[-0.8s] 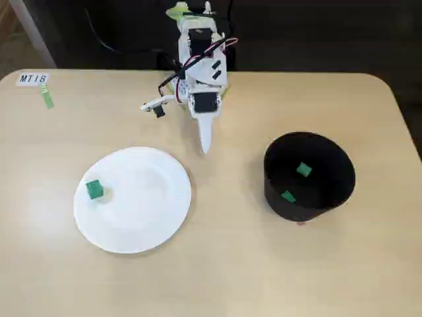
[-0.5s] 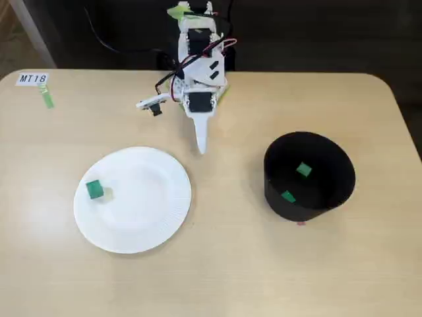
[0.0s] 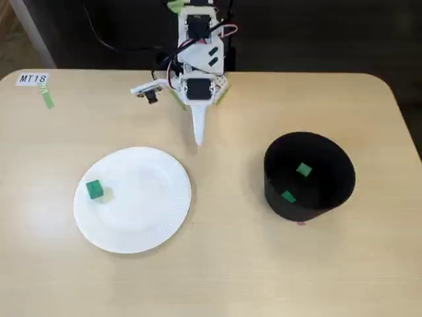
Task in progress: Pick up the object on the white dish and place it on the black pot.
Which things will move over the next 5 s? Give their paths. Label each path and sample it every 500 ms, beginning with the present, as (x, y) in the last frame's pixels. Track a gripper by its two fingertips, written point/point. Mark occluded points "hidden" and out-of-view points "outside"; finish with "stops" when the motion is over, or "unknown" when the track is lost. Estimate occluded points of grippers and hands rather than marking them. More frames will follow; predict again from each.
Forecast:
small green cube: (95, 190) (95, 190) (95, 190) (95, 190) (95, 190) (95, 190) (95, 190) (96, 189) (102, 186) (236, 146) (291, 149)
gripper: (199, 145)/(199, 145) (180, 148)/(180, 148) (142, 145)/(142, 145) (121, 156)/(121, 156) (109, 163)/(84, 177) (104, 173)/(79, 188) (103, 181)/(80, 195) (100, 188)/(92, 193) (85, 191)/(76, 196) (238, 153)/(242, 157) (305, 140)/(313, 145)

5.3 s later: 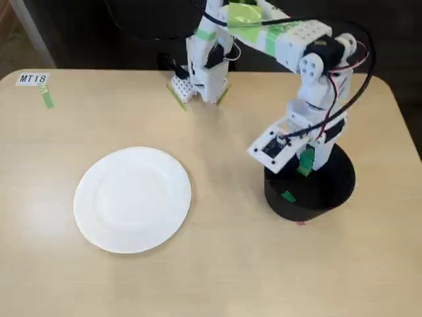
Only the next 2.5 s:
small green cube: (307, 158) (310, 175) (313, 192) stops
gripper: (305, 161)/(312, 167) (307, 173)/(315, 179) (308, 169)/(320, 177) (299, 136)/(299, 136) (201, 112)/(201, 112) (201, 135)/(201, 135)

